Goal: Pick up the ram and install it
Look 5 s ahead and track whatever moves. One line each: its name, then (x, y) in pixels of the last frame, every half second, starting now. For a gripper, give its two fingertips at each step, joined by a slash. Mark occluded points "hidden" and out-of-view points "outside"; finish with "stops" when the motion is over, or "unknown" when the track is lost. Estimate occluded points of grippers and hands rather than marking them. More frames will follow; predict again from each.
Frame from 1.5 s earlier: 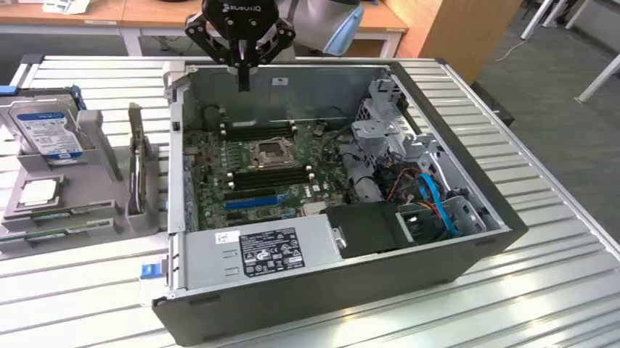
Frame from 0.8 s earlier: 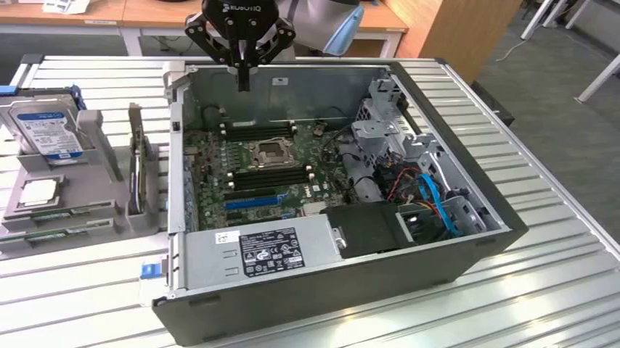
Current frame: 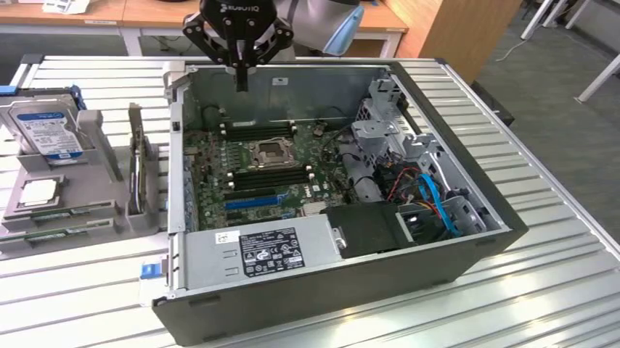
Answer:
black two-finger gripper: (239, 91)/(246, 91) (234, 91)/(240, 91) (228, 91)/(234, 91) (221, 91)/(227, 91) (214, 92)/(220, 92) (206, 92)/(213, 92) (196, 92)/(202, 92) (185, 92)/(192, 92) (175, 93)/(181, 93) (166, 93)/(173, 93) (158, 93)/(165, 93)

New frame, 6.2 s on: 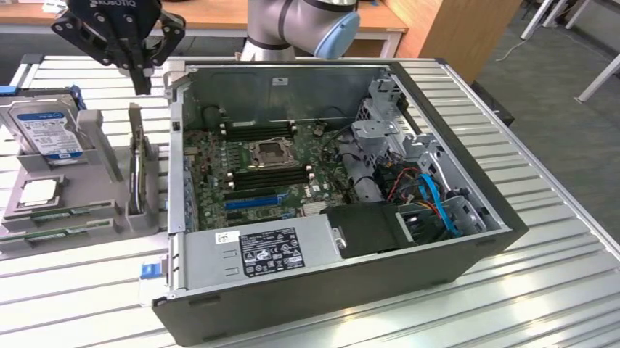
black two-finger gripper: (139, 94)/(147, 94) (130, 94)/(138, 94) (120, 95)/(129, 95) (110, 95)/(119, 95) (100, 96)/(109, 96) (92, 97)/(100, 97) (83, 97)/(92, 97) (73, 97)/(82, 97) (62, 98)/(71, 97) (52, 99)/(62, 98) (41, 99)/(50, 98)

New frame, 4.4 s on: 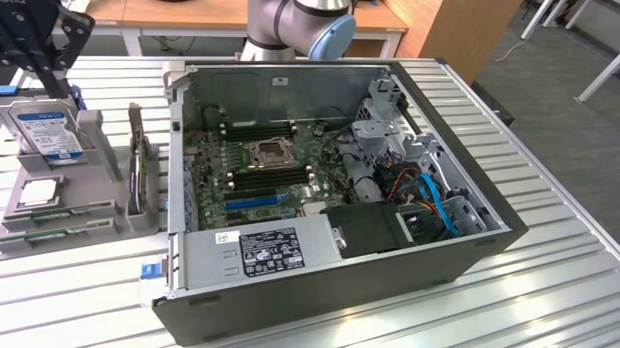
black two-finger gripper: (54, 99)/(64, 98) (43, 99)/(53, 98) (30, 100)/(40, 99) (20, 100)/(30, 99) (12, 101)/(22, 100) (9, 101)/(17, 100) (6, 102)/(13, 101) (3, 102)/(8, 102) (0, 102)/(3, 102) stops

